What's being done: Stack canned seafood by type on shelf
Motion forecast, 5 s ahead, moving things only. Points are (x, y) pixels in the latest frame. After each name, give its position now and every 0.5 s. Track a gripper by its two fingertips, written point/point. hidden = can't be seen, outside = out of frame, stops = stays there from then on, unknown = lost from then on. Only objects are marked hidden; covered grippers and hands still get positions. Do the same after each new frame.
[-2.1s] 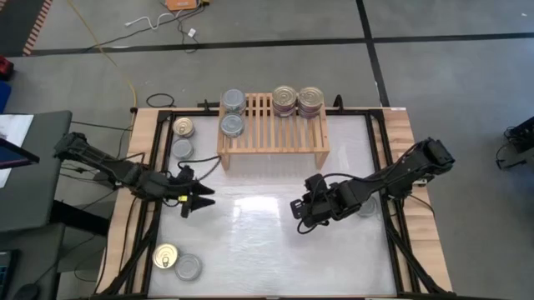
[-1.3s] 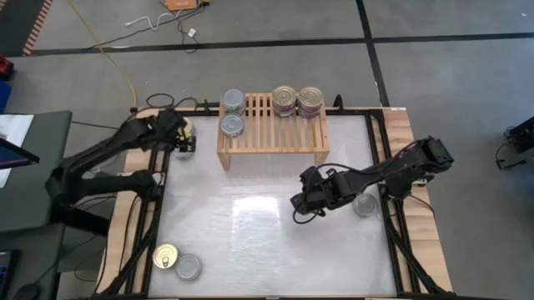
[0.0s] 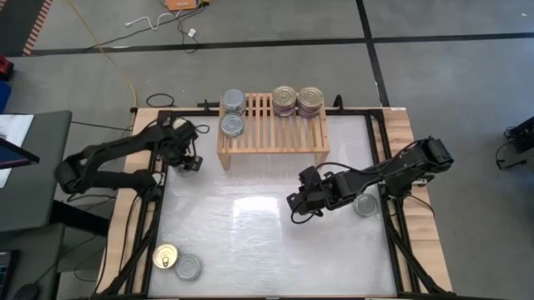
silver can: (182, 166) hidden hidden hidden (225, 205) (229, 210) stops
slatted wooden shelf: (273, 128) (273, 128) (273, 128) (275, 130) (281, 136) (286, 141) (289, 145) (289, 145) (288, 143) (285, 139) (283, 135)
robot's left gripper: (180, 165)/(190, 168) (178, 165)/(188, 169) (175, 166)/(184, 172) (198, 190)/(206, 194) (227, 216)/(236, 219) (208, 205)/(219, 206) (205, 224)/(215, 227) (205, 230)/(213, 233) (202, 224)/(210, 229) stops
robot's right gripper: (299, 188)/(300, 188) (296, 191)/(297, 191) (296, 204)/(297, 204) (304, 208)/(304, 207) (320, 217)/(321, 217) (316, 220)/(317, 219) (278, 212)/(279, 212) (262, 209)/(262, 209) (254, 185)/(254, 185) (246, 176)/(246, 176) (239, 157)/(239, 157)

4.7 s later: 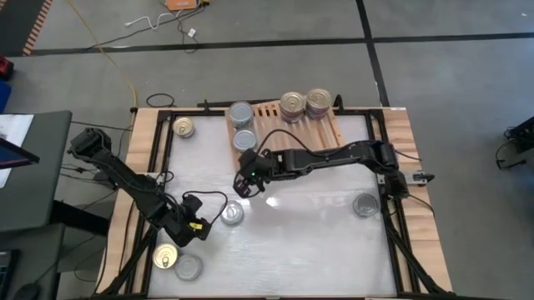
silver can: (232, 213) (232, 213) (232, 213) (232, 213) (235, 214) (263, 224) (295, 235) (295, 235) (295, 235) (288, 234) (284, 233)
robot's left gripper: (201, 223)/(209, 228) (201, 223)/(209, 228) (201, 223)/(209, 228) (202, 222)/(211, 227) (210, 210)/(219, 213) (244, 220)/(251, 224) (246, 217)/(253, 219) (249, 217)/(256, 219) (249, 218)/(256, 221) (249, 218)/(255, 221) (249, 224)/(255, 225)
robot's right gripper: (242, 171)/(242, 171) (240, 150)/(240, 150) (241, 152)/(242, 152) (283, 191)/(283, 191) (294, 229)/(295, 228) (295, 232)/(295, 231) (313, 230)/(315, 229) (305, 237)/(313, 233) (303, 233)/(309, 231) (296, 230)/(296, 230) (291, 222)/(291, 221)

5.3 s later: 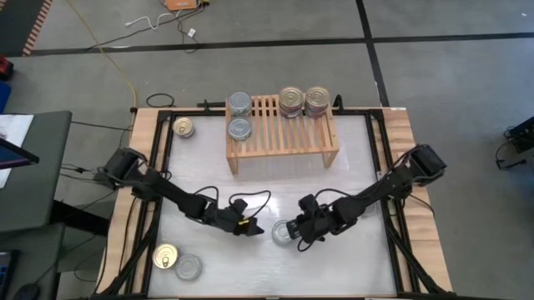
robot's left gripper: (257, 232)/(263, 232) (260, 231)/(267, 232) (261, 230)/(268, 232) (261, 229)/(268, 230) (259, 231)/(266, 233) (264, 228)/(270, 230) (264, 226)/(271, 228) (267, 225)/(273, 227) (267, 225)/(273, 227) (262, 233)/(269, 234) (263, 229)/(270, 230)
robot's right gripper: (294, 222)/(295, 222) (298, 233)/(302, 231) (293, 234)/(301, 231) (288, 234)/(292, 232) (288, 233)/(291, 232) stops

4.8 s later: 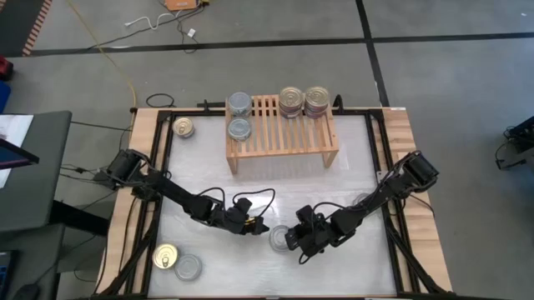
silver can: (281, 238) (281, 238) (281, 238) (282, 238) (282, 239) (279, 230) (263, 171) (247, 134) (240, 126) stops
robot's left gripper: (262, 229)/(269, 230) (265, 228)/(272, 229) (273, 242)/(280, 243) (274, 239)/(281, 240) (277, 237)/(282, 238) (276, 231)/(280, 233) (265, 181)/(269, 180) (237, 130)/(239, 128) (234, 125)/(237, 123) (236, 122)/(240, 121) (235, 120)/(238, 118)
robot's right gripper: (291, 232)/(292, 231) (292, 231)/(292, 231) (292, 232)/(292, 232) (292, 233)/(293, 233) (291, 234)/(292, 234) (302, 224)/(303, 224) (315, 217)/(316, 217) (309, 209)/(310, 208) (298, 195)/(299, 195) stops

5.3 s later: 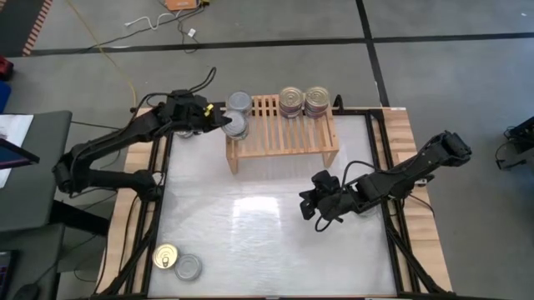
robot's left gripper: (228, 122)/(232, 121) (229, 123)/(234, 121) (229, 122)/(234, 121) (228, 123)/(234, 122) (228, 122)/(235, 122) (228, 120)/(235, 123) (227, 120)/(235, 121) (228, 117)/(235, 119) (223, 116)/(230, 119) (217, 132)/(225, 135) (213, 150)/(223, 154)
robot's right gripper: (300, 194)/(300, 194) (300, 194)/(301, 194) (300, 194)/(301, 194) (300, 194)/(301, 194) (300, 194)/(301, 194) (300, 194)/(301, 194) (300, 191)/(301, 191) (300, 189)/(300, 188) (301, 188)/(302, 188) (309, 204)/(309, 203) (311, 228)/(311, 228)

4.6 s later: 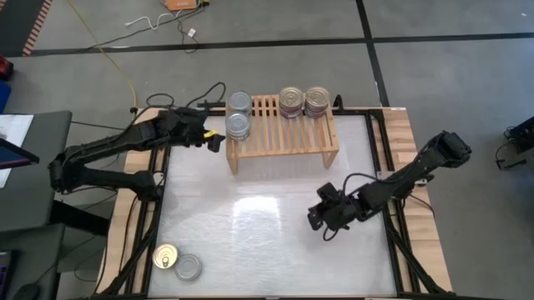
robot's left gripper: (217, 133)/(225, 137) (214, 159)/(223, 163) (215, 189)/(223, 192) (215, 197)/(223, 200) (215, 197)/(223, 200) (215, 199)/(223, 203) (218, 182)/(225, 186) (207, 161)/(215, 164) (196, 149)/(206, 151) (189, 140)/(199, 142) (203, 139)/(211, 142)
robot's right gripper: (309, 210)/(310, 210) (311, 230)/(311, 229) (319, 220)/(319, 220) (320, 207)/(320, 207) (320, 206)/(320, 206) (319, 206)/(319, 206) (319, 203)/(319, 203) (317, 199)/(317, 199) (311, 203)/(311, 202) (308, 205)/(309, 204) (307, 198)/(308, 198)

